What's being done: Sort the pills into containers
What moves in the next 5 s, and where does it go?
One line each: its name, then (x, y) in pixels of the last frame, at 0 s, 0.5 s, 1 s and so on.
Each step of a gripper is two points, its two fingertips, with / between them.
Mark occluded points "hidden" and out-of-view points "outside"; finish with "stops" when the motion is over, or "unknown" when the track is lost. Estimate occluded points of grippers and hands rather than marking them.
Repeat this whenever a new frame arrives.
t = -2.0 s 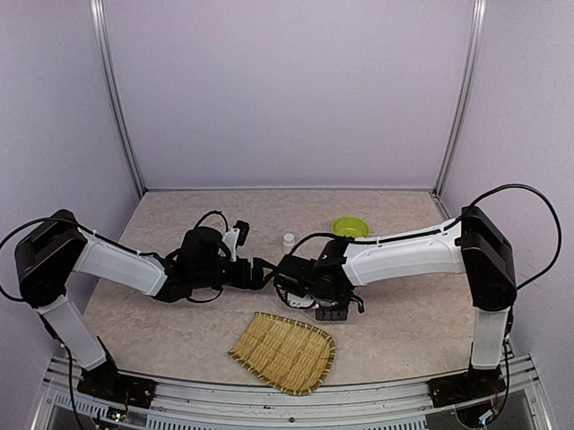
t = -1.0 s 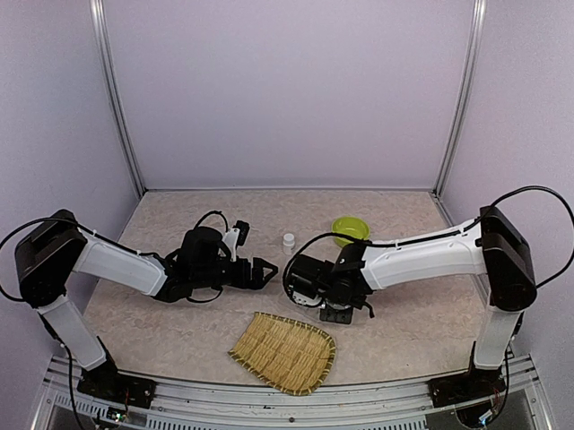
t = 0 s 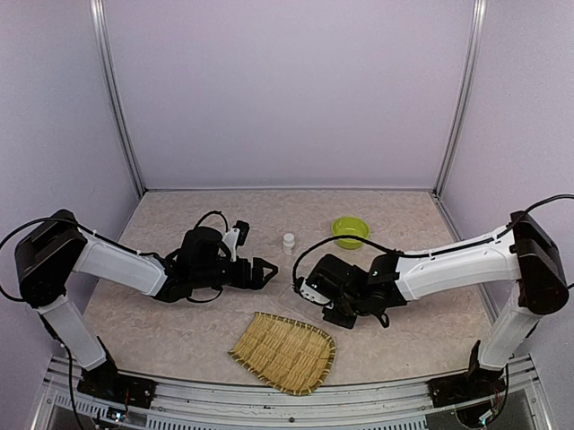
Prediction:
white pill bottle: hidden hidden (336, 284) (374, 239) (381, 234) (384, 234) (381, 238) stops
robot's left gripper: (250, 266)/(276, 269) (250, 266)/(276, 269) (250, 266)/(276, 269) (250, 266)/(276, 269) (241, 265)/(270, 268) (240, 268)/(263, 271) (245, 272)/(265, 277) (248, 276)/(263, 282) stops
robot's right gripper: (331, 308)/(336, 297) (333, 305)/(339, 295) (333, 294)/(340, 284) (360, 249)/(369, 239) (378, 232)/(388, 222) (379, 237)/(388, 227) (372, 245)/(381, 234) stops

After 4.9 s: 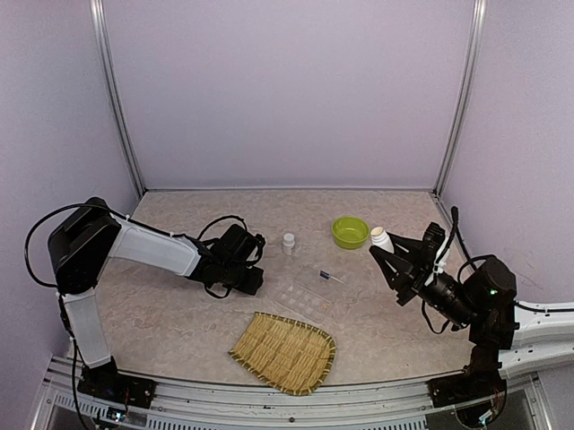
white pill bottle: (382, 241) (380, 241) (378, 240) (361, 246) (339, 256) (328, 257) stops
white bottle cap: hidden hidden hidden hidden hidden (312, 240) (318, 242) (320, 246) stops
robot's left gripper: (248, 278)/(261, 283) (248, 279)/(260, 284) (249, 280)/(257, 283) (265, 267)/(273, 270) (298, 235)/(304, 237) (311, 235)/(316, 236) (317, 237)/(322, 238) (318, 240)/(323, 242) (318, 240)/(323, 242) (315, 238)/(321, 239) (320, 241)/(324, 243)
robot's right gripper: (373, 247)/(382, 236) (372, 248)/(381, 237) (372, 243)/(381, 233) (343, 257)/(351, 245) (323, 272)/(330, 260) (319, 264)/(327, 252) (320, 263)/(328, 251) (320, 261)/(328, 249) (318, 260)/(326, 247) (314, 257)/(324, 245) (318, 261)/(327, 249)

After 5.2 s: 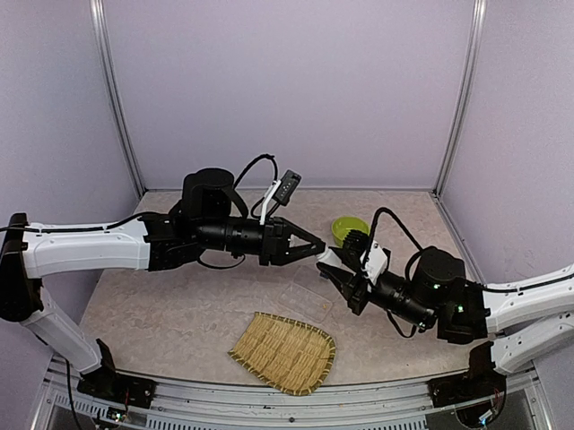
white pill bottle: (330, 259) (328, 260) (331, 254) (320, 250) (318, 247) (319, 242) (320, 237) (303, 245) (300, 246) (315, 236) (304, 242)
white bottle cap: (322, 252) (320, 253) (324, 246) (313, 242) (310, 239) (311, 234) (313, 228) (294, 238) (293, 239) (308, 227) (297, 234)
robot's left gripper: (320, 245)/(324, 248) (317, 256)/(321, 264) (303, 235)/(314, 248) (304, 228)/(318, 237) (307, 227)/(319, 234) (307, 226)/(318, 234) (307, 227)/(319, 234) (306, 228)/(318, 236) (305, 230)/(316, 237) (304, 228)/(314, 236) (303, 227)/(313, 233)
robot's right gripper: (318, 265)/(327, 253) (318, 270)/(326, 258) (322, 263)/(331, 252) (310, 256)/(320, 246) (308, 250)/(318, 241) (305, 252)/(315, 242) (308, 244)/(319, 235) (294, 253)/(304, 243) (290, 255)/(300, 245) (308, 240)/(319, 231) (290, 252)/(300, 242)

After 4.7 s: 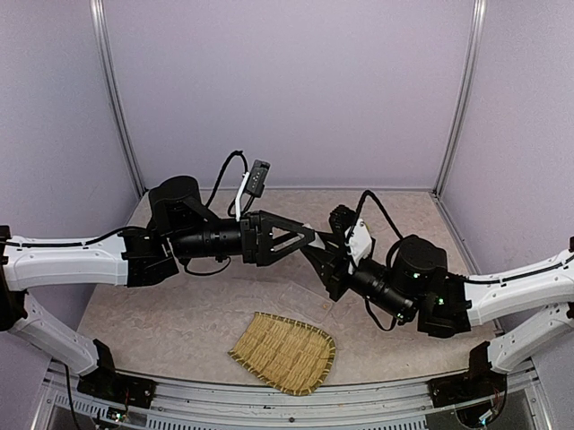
white pill bottle: (314, 239) (295, 245) (302, 249) (309, 253) (316, 256) (317, 256) (316, 258) (306, 255) (293, 250) (244, 238) (224, 240)
white bottle cap: (307, 229) (288, 238) (294, 242) (301, 245) (307, 249) (308, 249) (308, 252) (300, 248) (288, 242) (239, 232) hidden
robot's left gripper: (304, 228)/(314, 235) (302, 227)/(312, 234) (295, 229)/(307, 234) (298, 241)/(310, 241) (303, 246)/(311, 245) (304, 246)/(308, 245) (306, 247)/(310, 248) (309, 253)/(311, 256) (290, 241)/(293, 243) (238, 226)/(245, 226) (217, 236)/(225, 236)
robot's right gripper: (302, 246)/(313, 236) (286, 254)/(296, 244) (303, 245)/(313, 234) (304, 259)/(314, 248) (305, 261)/(314, 250) (305, 261)/(315, 250) (306, 263)/(315, 253) (300, 272)/(313, 257) (300, 272)/(330, 241) (327, 258)/(361, 234) (332, 272)/(366, 248)

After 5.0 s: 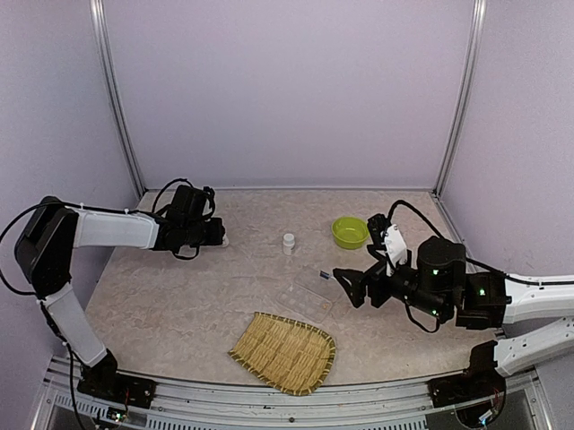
white pill bottle: (222, 240) hidden hidden (204, 246) (204, 246) (204, 246) hidden hidden hidden hidden hidden
robot's left gripper: (214, 231)/(222, 231) (201, 235)/(209, 234) (198, 241)/(207, 241) (199, 232)/(229, 231) (261, 219)/(292, 224) (267, 237)/(297, 244) (261, 268)/(291, 276) (271, 281)/(299, 287) (276, 290)/(304, 297) (281, 290)/(309, 296) (289, 285)/(316, 290)
robot's right gripper: (335, 271)/(368, 249) (334, 274)/(367, 251) (334, 275)/(367, 252) (336, 275)/(370, 252) (343, 272)/(377, 253) (339, 285)/(373, 268) (325, 294)/(357, 277) (323, 309)/(353, 289) (330, 324)/(358, 302) (327, 316)/(356, 296) (338, 300)/(369, 284)

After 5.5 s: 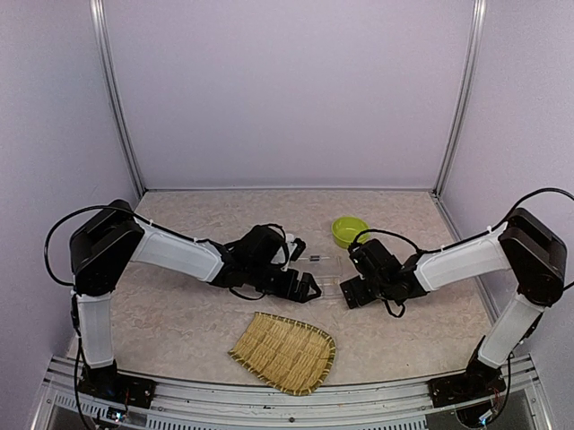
robot's left gripper: (293, 290)/(320, 295) (311, 309)/(337, 315) (316, 310)/(342, 316) (318, 309)/(343, 315) (315, 309)/(341, 315) (290, 245)/(319, 250) (271, 232)/(301, 240) (271, 238)/(292, 245) (282, 241)/(291, 244) (283, 236)/(291, 239) (278, 249)/(290, 253)
robot's right gripper: (347, 291)/(378, 277) (359, 283)/(390, 271) (365, 290)/(397, 279) (365, 299)/(397, 288) (352, 284)/(383, 273) (357, 283)/(389, 274) (361, 280)/(393, 272) (353, 286)/(385, 276) (343, 293)/(375, 281) (340, 291)/(371, 277) (340, 289)/(371, 276)

